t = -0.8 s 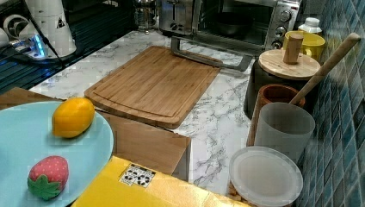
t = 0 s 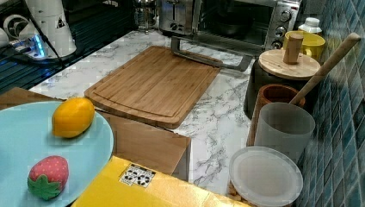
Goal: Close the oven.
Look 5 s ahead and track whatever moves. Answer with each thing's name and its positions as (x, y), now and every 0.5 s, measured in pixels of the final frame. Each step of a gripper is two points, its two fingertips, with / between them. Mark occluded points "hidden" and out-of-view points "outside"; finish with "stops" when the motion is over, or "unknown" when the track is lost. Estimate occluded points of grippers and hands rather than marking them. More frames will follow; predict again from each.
glass oven door with metal handle: (217, 50) (217, 50) (217, 50) (217, 50) (217, 50) (217, 50) (217, 49) (217, 47) (218, 44) (220, 37) (223, 28)
robot gripper: outside outside outside (204, 41)/(212, 44) (204, 51)/(210, 54) (200, 58)/(206, 60) (201, 58)/(207, 60) (202, 57)/(207, 58) (204, 51)/(209, 52) (209, 40)/(214, 41) (216, 26)/(220, 27)

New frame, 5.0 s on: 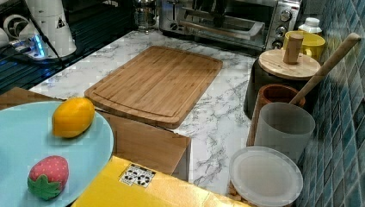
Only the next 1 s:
glass oven door with metal handle: (223, 28) (227, 25) (231, 22)

